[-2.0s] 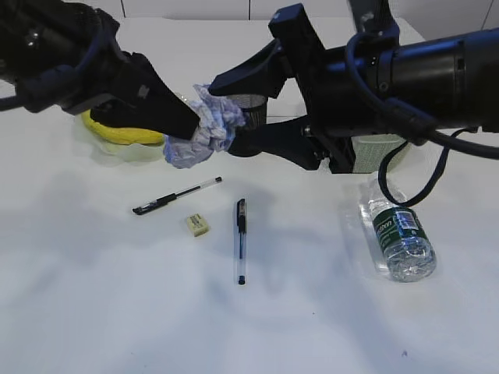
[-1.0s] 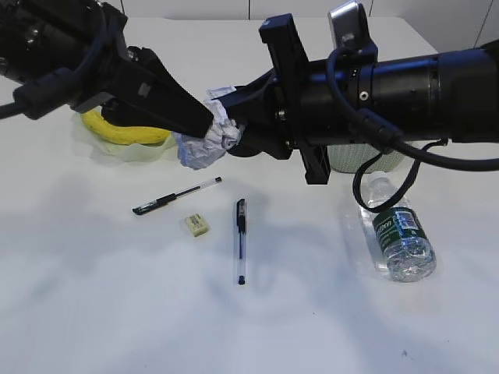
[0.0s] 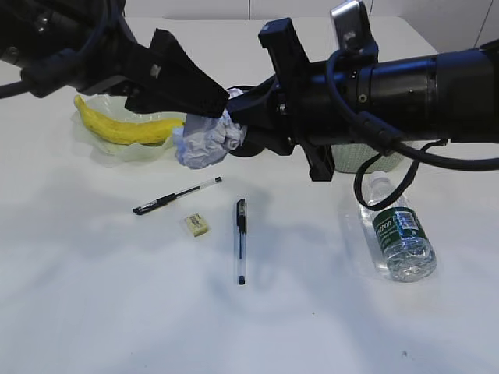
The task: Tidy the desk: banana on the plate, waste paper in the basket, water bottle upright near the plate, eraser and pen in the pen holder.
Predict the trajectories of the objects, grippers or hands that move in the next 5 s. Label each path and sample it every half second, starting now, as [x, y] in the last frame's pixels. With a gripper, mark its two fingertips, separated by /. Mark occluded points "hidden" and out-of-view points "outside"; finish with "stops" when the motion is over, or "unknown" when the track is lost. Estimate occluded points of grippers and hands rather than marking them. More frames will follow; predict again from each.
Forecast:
crumpled waste paper: [212, 133] [251, 165] [311, 195] [362, 151] [374, 105] [364, 105] [353, 120] [345, 132] stops
robot's left gripper: [187, 92]/[220, 101] [169, 84]/[203, 89] [112, 108]/[147, 109] [85, 121]/[123, 123] [91, 133]/[128, 136] [91, 138]/[127, 140] [91, 138]/[126, 140] [90, 141]/[126, 144] [89, 140]/[125, 142] [29, 201]/[68, 198] outside/[35, 198]
robot's right gripper: [210, 120]/[212, 124] [244, 144]/[247, 147] [304, 202]/[307, 203] [388, 122]/[391, 123] [379, 85]/[382, 85] [361, 89]/[364, 89] [351, 91]/[379, 88] [372, 76]/[406, 72] [387, 106]/[420, 101] [397, 132]/[432, 126] [399, 151]/[434, 144]

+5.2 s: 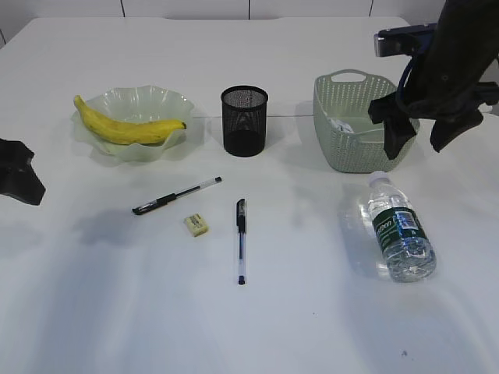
water bottle with green label: [400, 229] [400, 229] [400, 229] [400, 229] [399, 229] [399, 229] [398, 229] [399, 232] [398, 230] [384, 200] [357, 177]
robot's left gripper: outside/[36, 197] [2, 176]/[43, 178] outside/[45, 177] outside/[46, 176] outside/[46, 174] outside/[46, 174] outside/[47, 173] outside/[47, 173] [0, 172]/[48, 173] [30, 175]/[76, 176] [77, 181]/[120, 186]
robot's right gripper: [394, 154]/[433, 147] [377, 179]/[414, 173] [368, 192]/[405, 188] [376, 191]/[416, 188] [371, 192]/[410, 190] [369, 192]/[409, 190] [366, 201]/[404, 200] [366, 208]/[400, 207] [371, 214]/[397, 213] [345, 178]/[372, 175] [305, 151]/[335, 145]

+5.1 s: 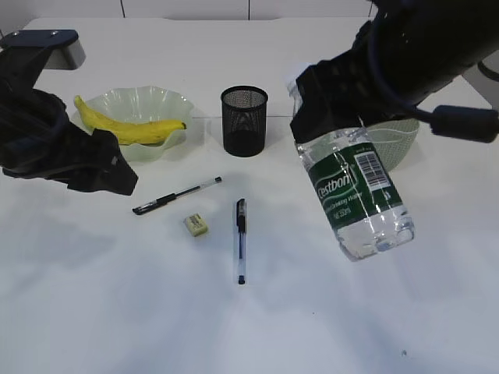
water bottle with green label: [351, 171] [331, 123] [322, 101] [318, 87] [317, 80] [287, 84] [263, 80] [248, 83] [221, 87] [216, 86] [209, 81]
robot's left gripper: [87, 178]/[129, 184] [112, 74]/[154, 75] [125, 60]/[163, 60] [110, 28]/[145, 22] [215, 92]/[237, 104] [232, 106]/[250, 115] [232, 110]/[250, 110] [235, 110]/[252, 111] [234, 105]/[250, 103] [235, 99]/[249, 96] [231, 90]/[245, 85]
robot's right gripper: [300, 133]/[330, 128] [282, 64]/[313, 61] [279, 55]/[310, 54] [276, 33]/[308, 32] [276, 32]/[308, 29] [243, 24]/[275, 24] [212, 14]/[243, 13] [191, 15]/[220, 11] [155, 14]/[184, 13] [152, 10]/[181, 9] [149, 5]/[179, 5]

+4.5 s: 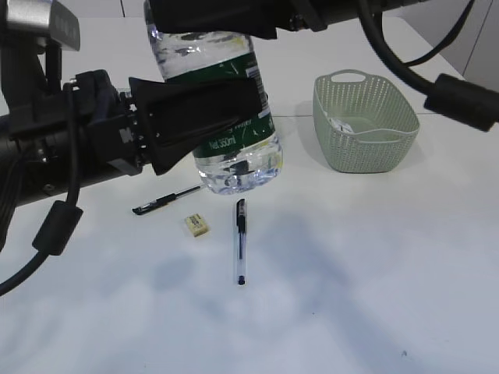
water bottle with green label: [216, 86] [211, 81] [175, 72] [139, 62] [103, 53] [61, 52] [65, 76] [83, 125] [94, 148] [100, 153] [101, 155]
robot's left gripper: [235, 99]/[249, 96] [231, 90]/[245, 85] [233, 88]/[244, 84] [212, 78]/[225, 76] [121, 60]/[135, 54] [66, 63]/[87, 61] [63, 77]/[88, 81] [86, 143]/[108, 146] [99, 156]/[120, 159] [105, 164]/[124, 166] [106, 164]/[127, 167]
robot's right gripper: [152, 10]/[181, 9] [149, 5]/[179, 5] [149, 5]/[179, 5] outside [237, 113]/[274, 96] [345, 141]/[386, 119] [346, 141]/[388, 118] [346, 141]/[388, 118] [347, 142]/[389, 119] [349, 145]/[391, 123] [351, 146]/[392, 123]

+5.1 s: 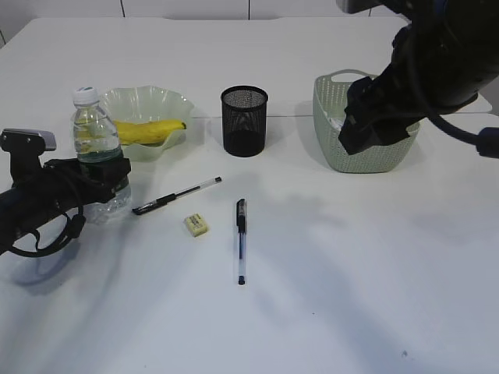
robot's left gripper: [105, 164]/[128, 167] [101, 159]/[130, 165] [84, 105]/[118, 112] outside outside/[4, 14] outside outside outside outside stops
robot's right gripper: [351, 146]/[392, 123] [351, 147]/[393, 124] [351, 147]/[393, 124] [351, 147]/[393, 124] [351, 147]/[393, 124] [350, 146]/[392, 123] [348, 130]/[391, 108] [249, 132]/[285, 112] [173, 171]/[209, 154] [174, 212]/[207, 195] [180, 229]/[211, 212]

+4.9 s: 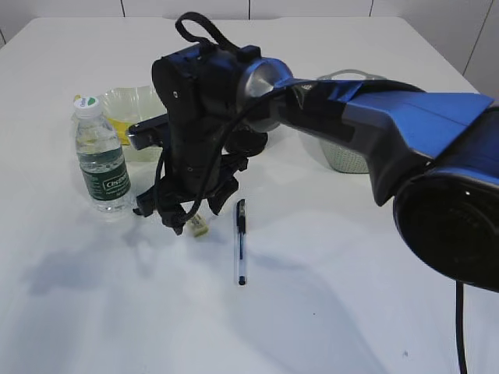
small yellow eraser: [196, 225] [196, 225] [196, 225] [196, 225] [196, 225] [196, 225] [196, 225] [197, 225] [198, 226] [198, 213] [200, 186]
robot's right gripper: [178, 227]/[210, 210] [184, 229]/[215, 211] [178, 222]/[209, 207] [178, 226]/[209, 211] [176, 230]/[207, 215] [175, 230]/[206, 215] [177, 230]/[207, 216] [181, 236]/[210, 221] [189, 230]/[203, 223] [192, 227]/[205, 220] [190, 195]/[203, 188]

